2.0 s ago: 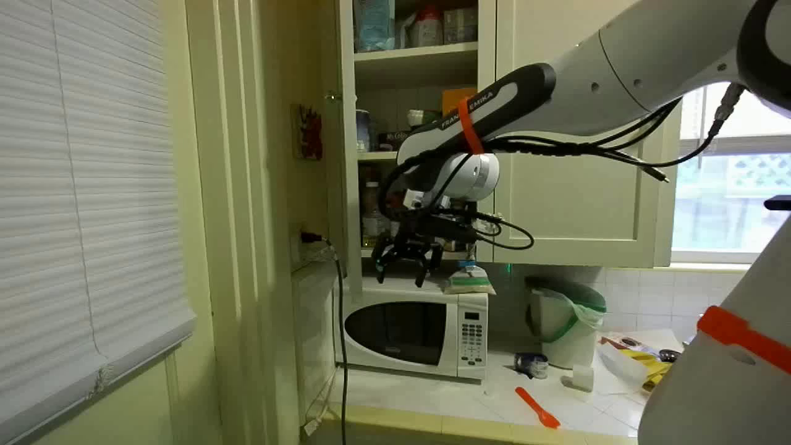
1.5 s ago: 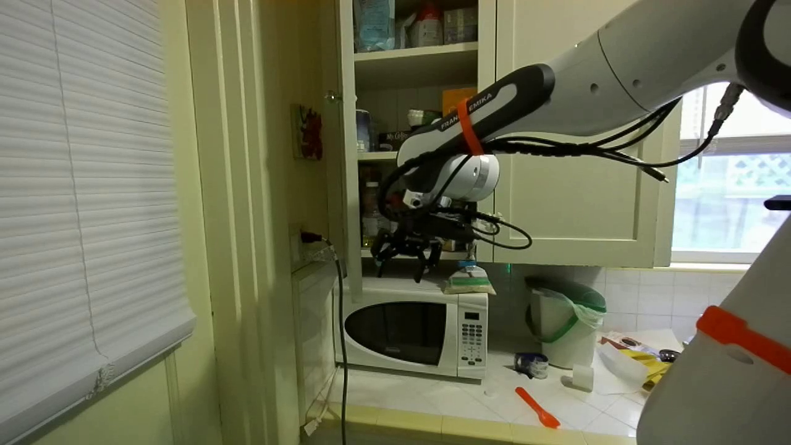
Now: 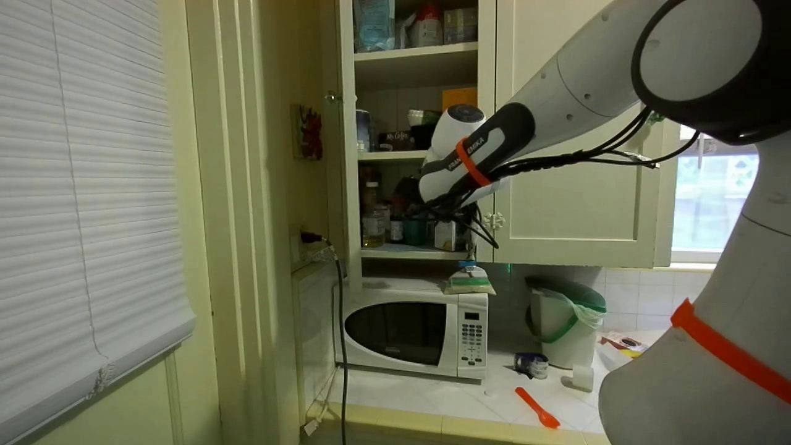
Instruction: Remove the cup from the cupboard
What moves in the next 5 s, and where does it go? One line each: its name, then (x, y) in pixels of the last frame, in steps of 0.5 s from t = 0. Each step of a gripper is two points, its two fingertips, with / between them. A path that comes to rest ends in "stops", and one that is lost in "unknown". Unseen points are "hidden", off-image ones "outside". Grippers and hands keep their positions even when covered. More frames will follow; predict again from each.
gripper: (435, 223)/(409, 207) (424, 234)/(394, 226) (424, 240)/(394, 238) (431, 234)/(402, 238) (438, 236)/(412, 247) (434, 236)/(410, 248) (433, 233)/(410, 245) (428, 217)/(411, 236) (424, 210)/(412, 233) (424, 206)/(412, 230) (419, 201)/(407, 224)

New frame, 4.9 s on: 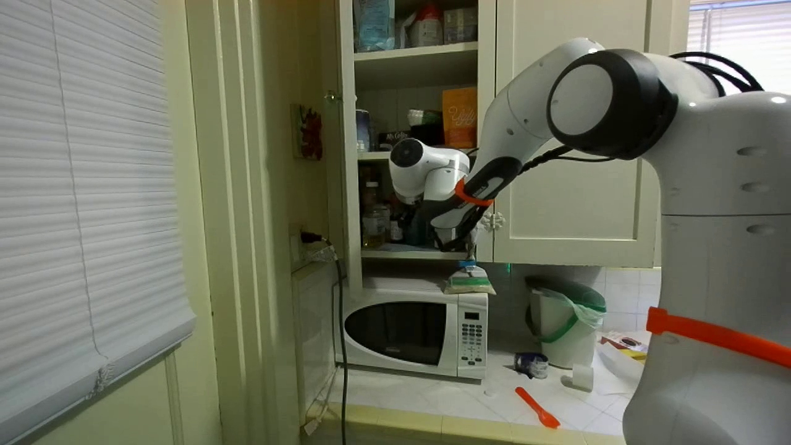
gripper: (420, 201)/(408, 224) (414, 202)/(403, 226) (413, 199)/(402, 222) (411, 203)/(403, 222) (407, 203)/(405, 208) (409, 201)/(402, 215) (411, 195)/(399, 217) (416, 199)/(402, 220) (417, 204)/(409, 215) (414, 210)/(413, 212) (414, 218)/(413, 219)

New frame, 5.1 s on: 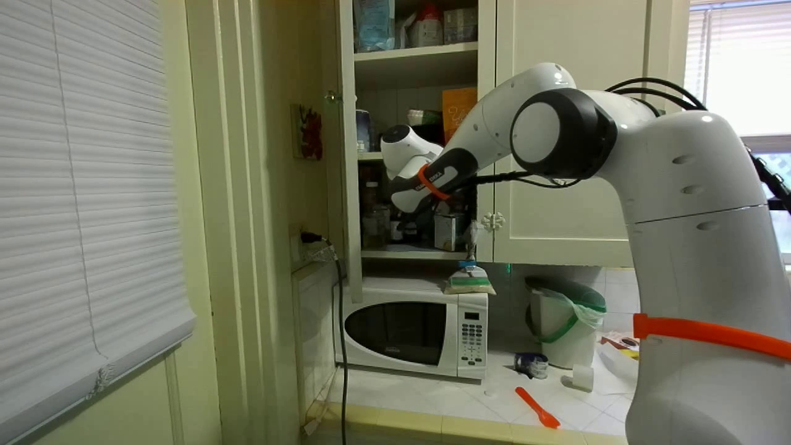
gripper: (414, 218)/(413, 219) (410, 216)/(409, 217) (403, 211)/(402, 212) (397, 209)/(396, 210) (395, 211)/(394, 212) (394, 211)/(393, 211) (396, 210)/(393, 211) (404, 206)/(389, 211) (415, 207)/(394, 215) (414, 216)/(402, 222) (408, 220)/(407, 221)

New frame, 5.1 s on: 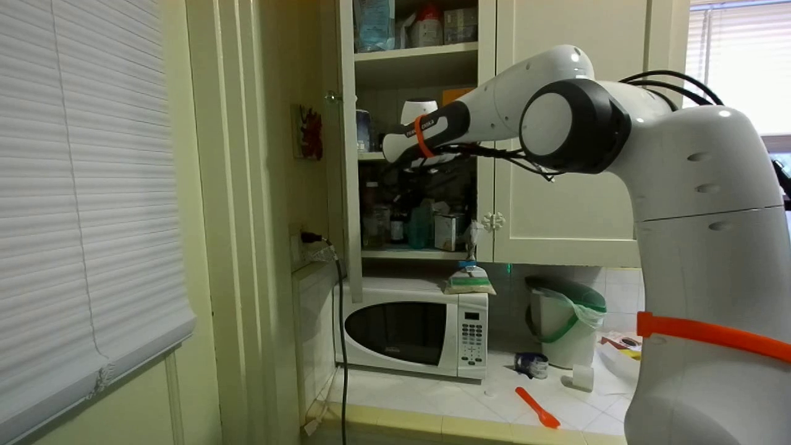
teal plastic cup: (418, 226) (417, 225) (416, 225) (417, 237) (419, 257) (419, 273) (419, 288) (419, 304) (417, 316) (414, 327) (412, 338)
gripper: (408, 220)/(407, 221) (406, 219)/(405, 220) (404, 218)/(403, 219) (406, 232)/(405, 233) (413, 256)/(412, 257) (413, 271)/(412, 272) (413, 276)/(412, 277) (413, 298)/(412, 300) (413, 316)/(413, 317) (409, 328)/(409, 330) (408, 338)/(407, 340)

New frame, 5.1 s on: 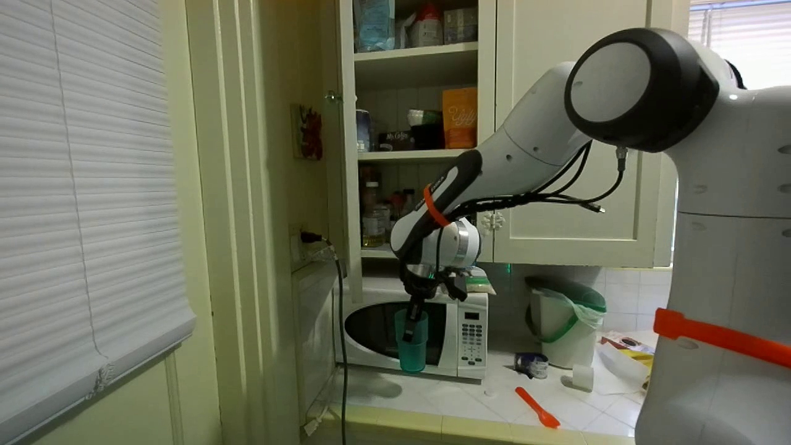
teal plastic cup: (412, 340) (408, 347) (405, 354) (405, 358) (410, 366) (417, 374) (421, 375) (412, 377) stops
gripper: (408, 340)/(407, 341) (408, 345)/(407, 346) (399, 352)/(398, 353) (395, 351)/(394, 352) (398, 361)/(397, 362) (407, 366)/(405, 367) (408, 366)/(406, 367) (413, 359)/(396, 367) (417, 353)/(391, 364) (414, 345)/(388, 356) (407, 327)/(382, 338)

